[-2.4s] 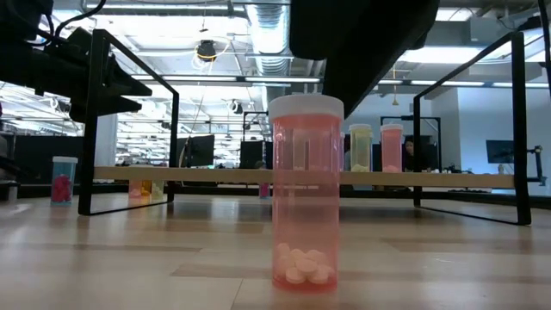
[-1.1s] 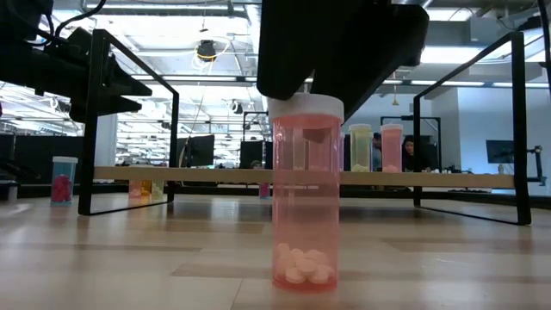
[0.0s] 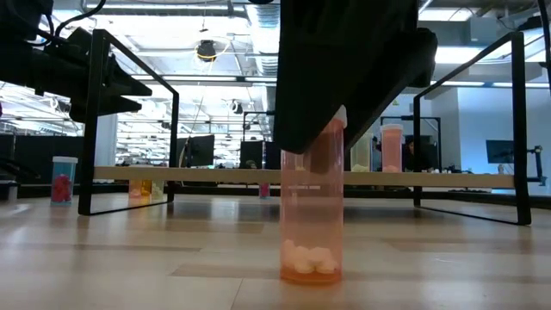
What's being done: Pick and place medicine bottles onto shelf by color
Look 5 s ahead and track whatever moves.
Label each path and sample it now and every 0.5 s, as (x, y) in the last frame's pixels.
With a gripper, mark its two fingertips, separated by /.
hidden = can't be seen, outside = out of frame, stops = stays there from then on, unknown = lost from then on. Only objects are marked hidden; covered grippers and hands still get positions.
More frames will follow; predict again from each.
pink pill bottle: (312, 193) (336, 135) (360, 77) (384, 20) (395, 83) (381, 100) (378, 108) (388, 129) (394, 141) stops
robot's right gripper: (274, 143)/(305, 165) (313, 101)/(338, 123) (341, 32)/(357, 46) (373, 7)/(385, 18) (387, 76)/(403, 83) (359, 88)/(379, 96) (361, 88)/(375, 97) (373, 111)/(383, 118) (386, 127)/(390, 132) (394, 145)/(396, 147) (389, 137)/(395, 139)

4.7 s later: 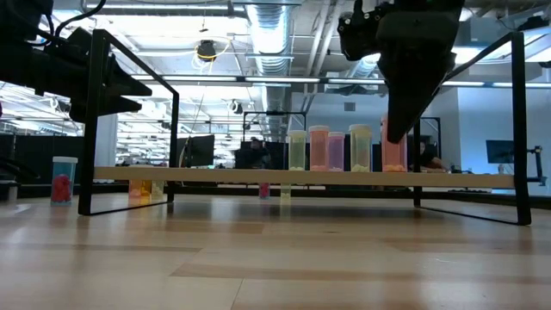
robot's right gripper: (390, 143)/(393, 145) (388, 122)/(397, 126) (372, 66)/(394, 74) (312, 66)/(344, 78) (293, 108)/(317, 120) (292, 136)/(315, 142) (276, 152)/(297, 157) (270, 163)/(291, 168) (270, 164)/(291, 169) (269, 177)/(291, 182) (272, 178)/(293, 183)

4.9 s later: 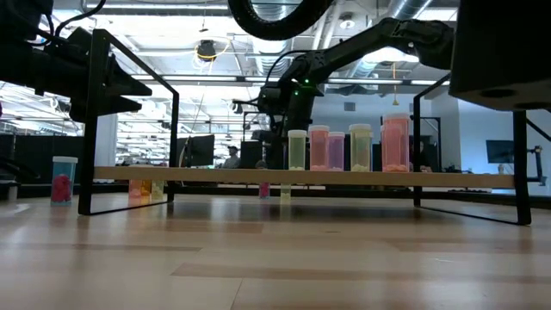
yellow pill bottle: (285, 183) (285, 183) (285, 183) (285, 183) (285, 183) (281, 183) (281, 183) (280, 183) (282, 171) (300, 132) (301, 114)
robot's right gripper: (271, 178)/(293, 183) (275, 179)/(289, 182) (275, 179)/(288, 182) (273, 178)/(291, 182) (275, 179)/(294, 183) (266, 176)/(284, 181) (267, 177)/(284, 181) (271, 178)/(283, 181) (274, 165)/(285, 168) (293, 130)/(305, 133) (295, 111)/(310, 113)

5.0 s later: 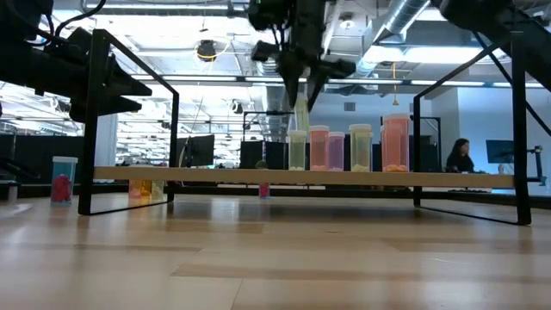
yellow pill bottle: (301, 114) (310, 55) (319, 72) (329, 110) (330, 131) (325, 134) (326, 134) (334, 135) (331, 134) (329, 141) (328, 142)
robot's right gripper: (295, 111)/(310, 113) (301, 48)/(319, 55) (317, 49)/(339, 57) (313, 100)/(335, 106) (318, 124)/(341, 127) (310, 124)/(332, 128) (312, 125)/(334, 128) (319, 127)/(341, 130) (317, 126)/(340, 129) (315, 126)/(339, 129) (316, 138)/(340, 141)

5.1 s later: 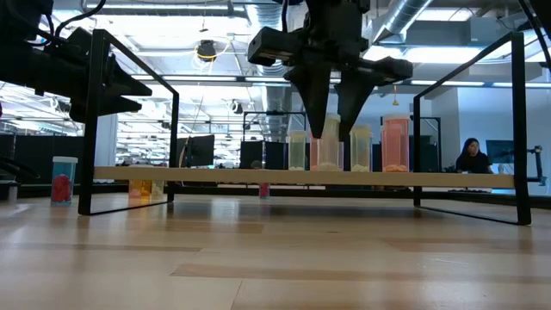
robot's right gripper: (315, 138)/(341, 141) (311, 112)/(350, 117) (289, 78)/(321, 83) (262, 109)/(286, 116) (247, 148)/(268, 156) (253, 160)/(274, 167) (251, 170)/(273, 177) (251, 171)/(273, 177) (254, 170)/(276, 177) (257, 170)/(273, 175) (256, 169)/(269, 173)

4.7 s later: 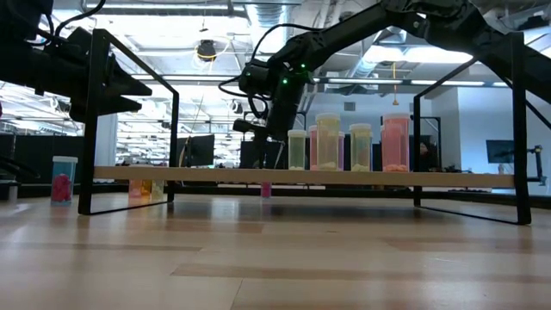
blue bottle with red pills: (266, 183) (268, 167) (269, 150) (269, 129) (273, 122) (278, 118) (280, 131) (279, 141) (273, 139) stops
robot's right gripper: (258, 170)/(269, 174) (258, 163)/(271, 167) (260, 137)/(273, 140) (260, 121)/(274, 125) (249, 80)/(268, 86) (264, 94)/(286, 99) (263, 125)/(288, 127) (264, 125)/(289, 127) (258, 121)/(282, 125) stops

